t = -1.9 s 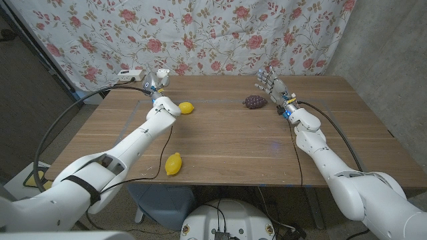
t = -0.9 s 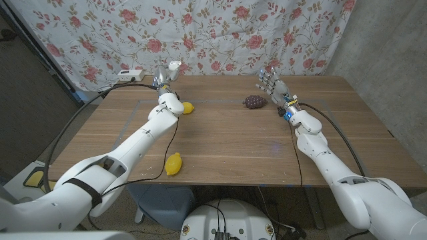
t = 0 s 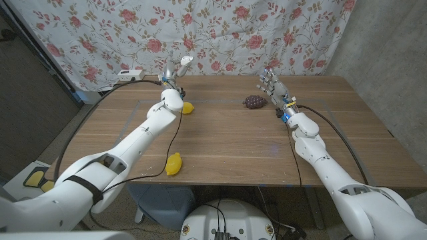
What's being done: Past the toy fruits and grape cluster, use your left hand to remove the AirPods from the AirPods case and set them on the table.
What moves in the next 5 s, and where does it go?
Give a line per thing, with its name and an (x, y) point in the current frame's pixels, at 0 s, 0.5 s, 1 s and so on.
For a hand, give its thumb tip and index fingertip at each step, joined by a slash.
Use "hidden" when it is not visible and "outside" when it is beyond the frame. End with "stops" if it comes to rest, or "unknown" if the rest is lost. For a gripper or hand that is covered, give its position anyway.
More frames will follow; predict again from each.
white AirPods case: (187, 61) (193, 58) (198, 56) (203, 56) (209, 57) (215, 58) (219, 59) (223, 57) (227, 57) (230, 57) (232, 58)
left robot hand: (188, 63)/(182, 59) (194, 60)/(189, 57) (199, 59)/(195, 55) (204, 58)/(199, 55) (210, 60)/(206, 56) (217, 61)/(212, 57) (220, 61)/(216, 57) (223, 59)/(222, 55) (226, 59)/(225, 55) (229, 59)/(228, 55) (232, 59)/(231, 56)
right robot hand: (257, 86)/(263, 71) (258, 86)/(261, 71) (259, 85)/(257, 73) (257, 83)/(254, 73) (252, 80)/(252, 73) (248, 77)/(249, 73) (244, 79)/(242, 74) (242, 80)/(242, 73) (240, 79)/(242, 72) stops

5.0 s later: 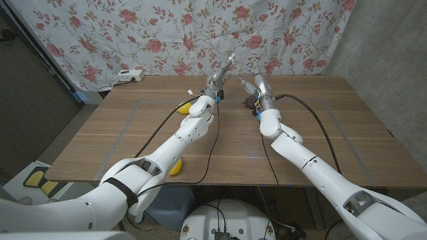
white AirPods case: (232, 58) (234, 60) (236, 61) (237, 62) (238, 63) (239, 64) (239, 64) (240, 65) stops
left robot hand: (232, 59)/(231, 56) (233, 62)/(234, 58) (235, 64)/(236, 59) (236, 64)/(236, 60) (236, 66)/(237, 61) (237, 66)/(238, 62) (237, 67)/(239, 63) (238, 68)/(240, 64) stops

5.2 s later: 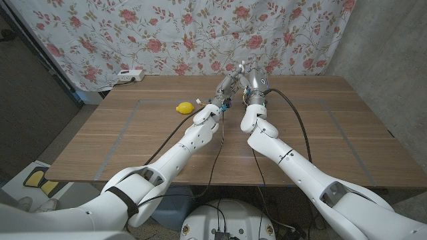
white AirPods case: (242, 67) (242, 67) (243, 67) (243, 68) (244, 68) (246, 69) (249, 70) (253, 71) (256, 71) stops
left robot hand: (240, 69)/(241, 65) (241, 70)/(241, 66) (241, 70)/(242, 66) (241, 70)/(242, 67) (241, 71)/(242, 68) (242, 73)/(243, 69) (243, 74)/(244, 71) (241, 75)/(244, 75) (240, 76)/(244, 79) (234, 74)/(238, 76) (227, 72)/(230, 75)
right robot hand: (240, 75)/(244, 65) (240, 75)/(244, 66) (240, 75)/(244, 66) (240, 75)/(244, 66) (241, 76)/(245, 66) (242, 76)/(246, 66) (245, 77)/(250, 65) (248, 76)/(254, 65) (251, 75)/(258, 65) (256, 77)/(263, 66) (257, 76)/(265, 67)

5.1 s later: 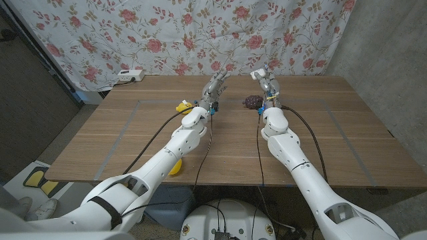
white AirPods case: (258, 73) (257, 72) (256, 72) (254, 71) (253, 72) stops
left robot hand: (225, 71)/(229, 75) (225, 72)/(228, 75) (222, 70)/(226, 73) (219, 68)/(223, 70) (216, 65)/(220, 67) (211, 63)/(216, 64) (210, 60)/(214, 62) (209, 58)/(213, 60) (209, 56)/(214, 57) (210, 54)/(215, 55) (212, 52)/(217, 54)
right robot hand: (258, 75)/(266, 67) (256, 74)/(264, 66) (255, 73)/(263, 66) (254, 73)/(262, 65) (252, 73)/(260, 66) (250, 74)/(258, 67) stops

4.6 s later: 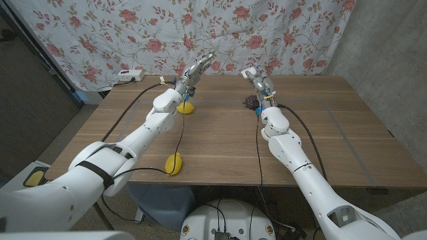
left robot hand: (210, 53)/(216, 55) (212, 52)/(217, 53) (216, 50)/(221, 52) (219, 47)/(222, 54) (220, 45)/(223, 55) (219, 44)/(223, 56) (218, 42)/(224, 57) (219, 43)/(225, 58) (221, 43)/(226, 61) (223, 44)/(227, 62) (226, 46)/(229, 64)

